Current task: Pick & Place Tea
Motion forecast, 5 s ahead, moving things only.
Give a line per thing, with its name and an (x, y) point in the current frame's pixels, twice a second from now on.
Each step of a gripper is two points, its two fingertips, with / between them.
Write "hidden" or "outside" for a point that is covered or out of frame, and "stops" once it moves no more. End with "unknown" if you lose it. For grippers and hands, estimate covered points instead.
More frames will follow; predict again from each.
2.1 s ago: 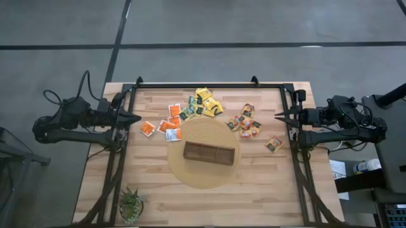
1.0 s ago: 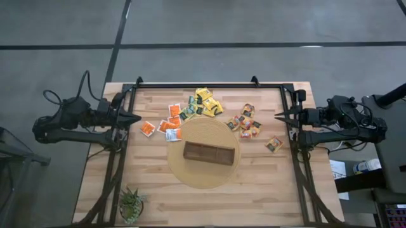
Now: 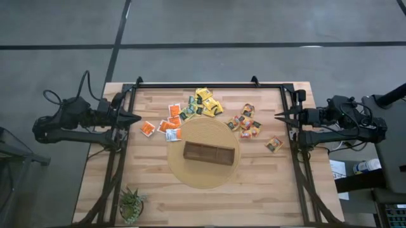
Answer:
robot's right gripper: (275, 118)/(275, 116) (275, 118)/(275, 116) (275, 117)/(275, 116) (275, 118)/(275, 116) (275, 117)/(275, 116) (275, 117)/(275, 116) (273, 114)/(273, 113) (253, 118)/(253, 117) (249, 99)/(250, 98) (250, 100)/(251, 99) (246, 105)/(255, 94)

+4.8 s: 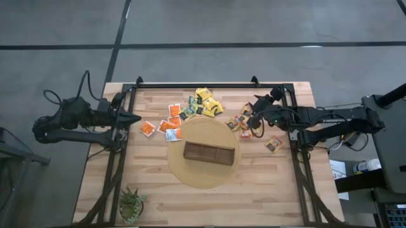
yellow-orange tea bag: (233, 124) (233, 124) (233, 124) (233, 124) (233, 124) (233, 124) (233, 123) (233, 122) (228, 118) (222, 122) (216, 125)
robot's right gripper: (249, 103)/(254, 96) (242, 101)/(252, 88) (243, 102)/(253, 93) (237, 116)/(244, 107) (235, 122)/(242, 113) (235, 126)/(242, 117) (235, 126)/(240, 118) (237, 122)/(238, 121) (229, 119)/(229, 119) (218, 123)/(218, 123) (216, 129)/(216, 128)

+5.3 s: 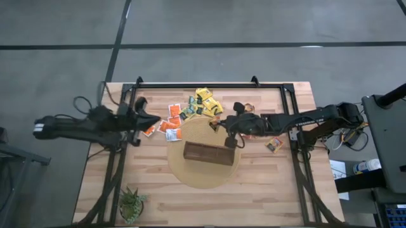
yellow-orange tea bag: (215, 124) (221, 113) (221, 114) (221, 115) (221, 116) (221, 117) (220, 118) (217, 123) (214, 130) (211, 136) (212, 136)
robot's left gripper: (167, 120)/(167, 120) (172, 120)/(172, 120) (185, 120)/(185, 121) (201, 119)/(202, 128) (213, 116)/(215, 126) (218, 114)/(221, 122) (216, 112)/(218, 117) (216, 118)/(216, 118) (208, 126)/(208, 126) (209, 136)/(209, 136) (211, 137)/(211, 137)
robot's right gripper: (219, 122)/(219, 121) (227, 111)/(227, 111) (226, 113)/(227, 112) (226, 113)/(226, 113) (226, 114)/(226, 114) (226, 115)/(226, 114) (224, 118)/(224, 118) (224, 120)/(224, 120) (220, 136)/(222, 125) (217, 140)/(218, 129) (217, 140)/(218, 131)

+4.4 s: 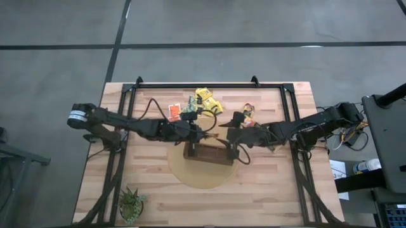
yellow-orange tea bag: (211, 136) (211, 136) (212, 136) (212, 136) (214, 134) (220, 128) (225, 126) (221, 129) (217, 133) (215, 133) (214, 138)
robot's left gripper: (209, 135)/(209, 135) (211, 137)/(211, 137) (211, 137)/(211, 137) (211, 137)/(211, 138) (207, 128)/(208, 134) (202, 122)/(204, 129) (205, 123)/(206, 130) (214, 125)/(215, 133) (214, 129)/(215, 134) (216, 133)/(216, 133) (210, 140)/(210, 140)
robot's right gripper: (217, 139)/(219, 127) (217, 140)/(218, 131) (217, 135)/(217, 135) (217, 135)/(217, 135) (218, 134)/(218, 134) (223, 128)/(223, 128) (240, 127)/(240, 126) (228, 132)/(228, 132) (220, 136)/(220, 136) (217, 138)/(217, 136) (214, 141)/(216, 129)

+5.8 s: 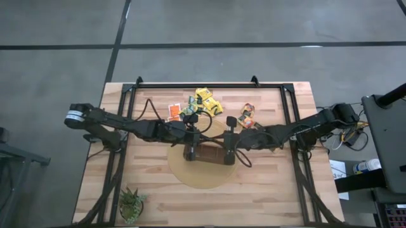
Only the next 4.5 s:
yellow-orange tea bag: (213, 139) (212, 139) (213, 133) (217, 137) (223, 149) (226, 152) stops
robot's left gripper: (210, 140)/(210, 140) (210, 137)/(210, 138) (209, 128)/(210, 134) (197, 121)/(198, 127) (185, 118)/(186, 124) stops
robot's right gripper: (211, 139)/(211, 138) (211, 138)/(211, 138) (213, 135)/(213, 135) (221, 139)/(221, 139) (225, 147)/(225, 147) (226, 150)/(226, 150) (227, 148)/(227, 148) (228, 146)/(228, 146) (226, 146)/(226, 146) (227, 154)/(227, 149)

